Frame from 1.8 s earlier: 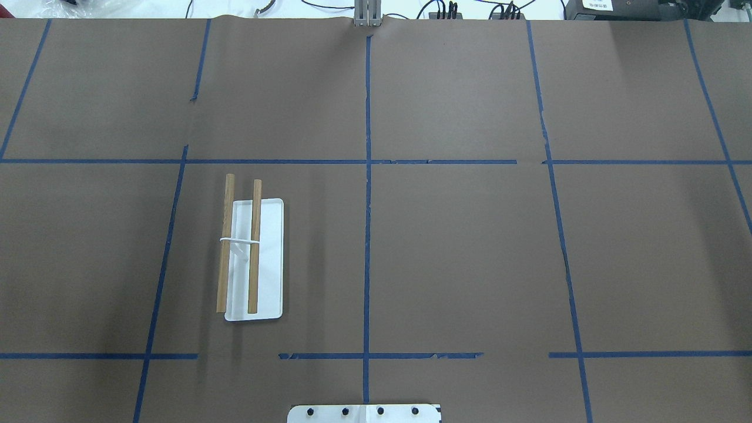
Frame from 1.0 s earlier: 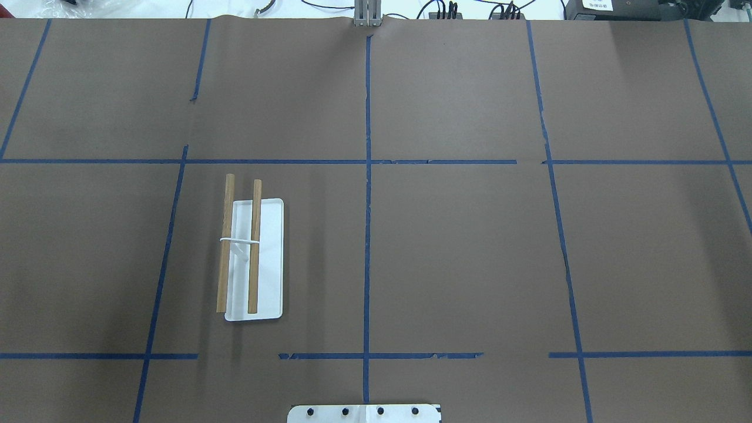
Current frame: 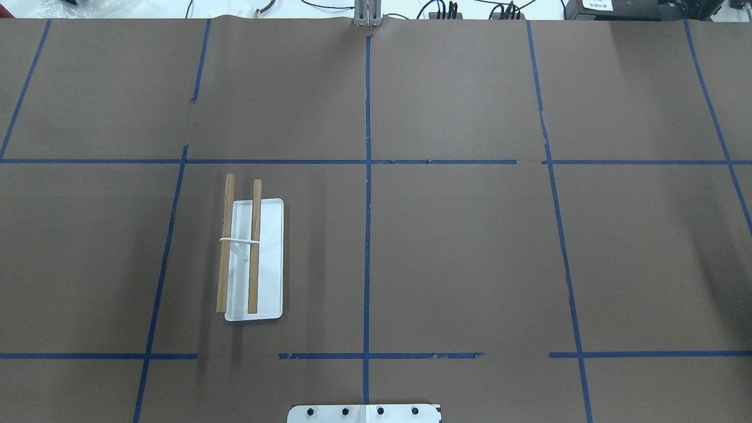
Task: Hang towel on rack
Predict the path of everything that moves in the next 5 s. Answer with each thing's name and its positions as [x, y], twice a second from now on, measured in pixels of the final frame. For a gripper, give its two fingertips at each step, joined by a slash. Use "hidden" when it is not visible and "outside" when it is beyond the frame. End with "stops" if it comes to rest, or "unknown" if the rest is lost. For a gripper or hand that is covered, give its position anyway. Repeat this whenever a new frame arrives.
purple towel: hidden hidden hidden hidden hidden hidden hidden [742, 145] [719, 113] [639, 120] [588, 129]
robot's left gripper: outside outside outside outside outside outside outside [2, 54]/[36, 74] [133, 45]/[167, 46] [247, 60]/[294, 45] [349, 86]/[395, 55]
robot's right gripper: outside outside outside outside outside outside outside outside [718, 84]/[719, 83] [660, 92]/[662, 91] [607, 101]/[609, 100]

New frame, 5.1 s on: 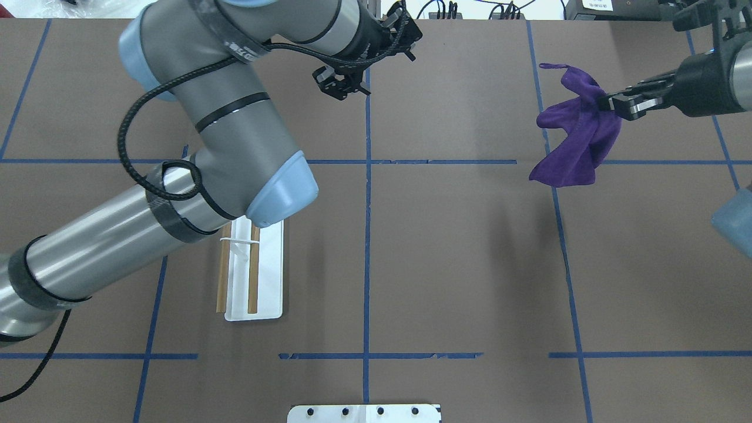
purple towel: [578, 130] [528, 144] [489, 162] [474, 164] [459, 168] [453, 174] [436, 193] [413, 197] [388, 196] [349, 203] [316, 206]
robot's left gripper: [366, 89]/[409, 56] [431, 107]/[460, 79] [440, 112]/[465, 84] [425, 120]/[448, 92] [413, 128]/[434, 102] [420, 119]/[423, 116] [415, 120]/[416, 120] [408, 123]/[408, 123] [344, 149]/[344, 148] [266, 163]/[266, 162] [184, 168]/[184, 168]
robot's right gripper: [597, 103]/[598, 102] [542, 119]/[543, 117] [499, 137]/[501, 135] [484, 139]/[486, 138] [469, 142]/[470, 140] [462, 150]/[464, 148] [459, 155]/[462, 152] [462, 185]/[494, 159] [523, 155]/[564, 129] [623, 116]/[657, 83] [704, 108]/[732, 75]

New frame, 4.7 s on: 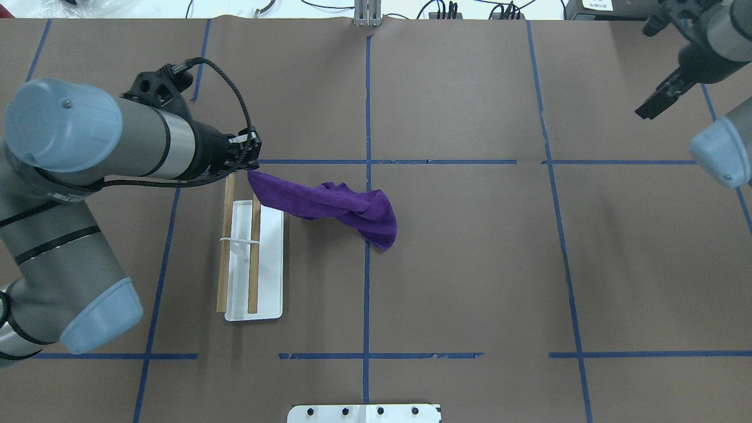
purple towel: [334, 206] [307, 206] [280, 206] [253, 206] [260, 208] stops
robot's left gripper: [236, 164]/[236, 164] [164, 172]/[165, 172] [150, 180]/[151, 180] [150, 183]/[152, 183] [105, 174]/[138, 183] outside/[33, 164] outside outside outside outside outside
robot's right gripper: [658, 109]/[689, 75] [715, 111]/[743, 79] [722, 116]/[750, 85] [726, 116]/outside outside outside outside stops

